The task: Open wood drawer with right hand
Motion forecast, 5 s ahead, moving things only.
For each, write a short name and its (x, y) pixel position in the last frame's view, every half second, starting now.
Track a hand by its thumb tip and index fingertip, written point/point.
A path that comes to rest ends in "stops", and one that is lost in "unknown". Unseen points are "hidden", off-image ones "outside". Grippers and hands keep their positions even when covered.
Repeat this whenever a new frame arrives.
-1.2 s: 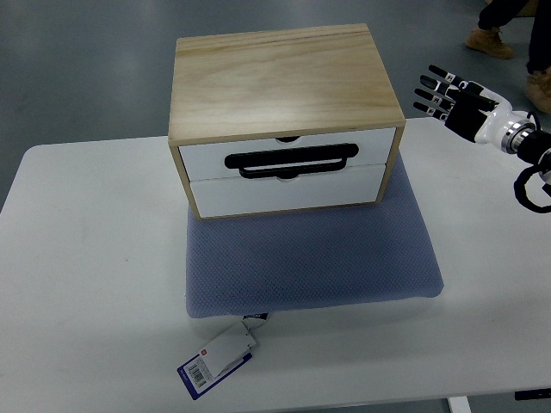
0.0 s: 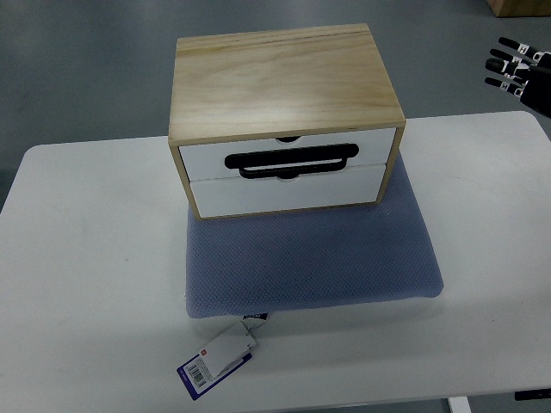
white-front wooden drawer with black handle: (288, 154) (288, 154) (288, 154) (288, 154) (288, 154) (288, 154) (288, 154) (288, 154) (288, 155) (287, 158) (287, 169)
black and white robot hand: (486, 64)/(499, 40) (523, 32)/(534, 0) (474, 64)/(448, 0) (396, 171)/(335, 80) (354, 206)/(290, 138) (342, 212)/(280, 151) (337, 211)/(279, 153) (332, 210)/(278, 155) (333, 212)/(280, 158) (333, 219)/(280, 165) (335, 241)/(274, 184)

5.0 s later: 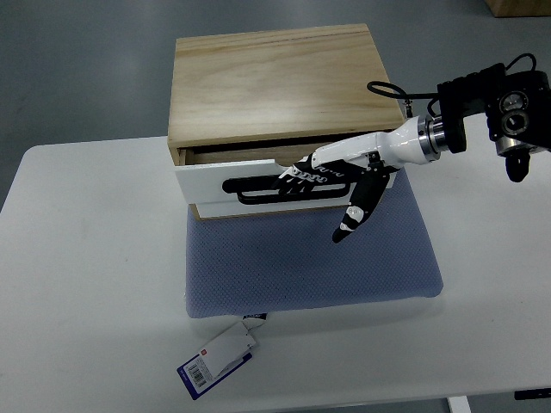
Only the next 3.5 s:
white-front wooden drawer with black handle: (287, 169) (291, 176) (293, 181) stops
black and white robot hand: (335, 241)/(274, 184) (347, 259)/(281, 204) (357, 271)/(288, 217) (363, 269)/(290, 212) (380, 211)/(311, 146) (424, 91)/(382, 42) (454, 22)/(452, 10) (450, 33)/(462, 24)

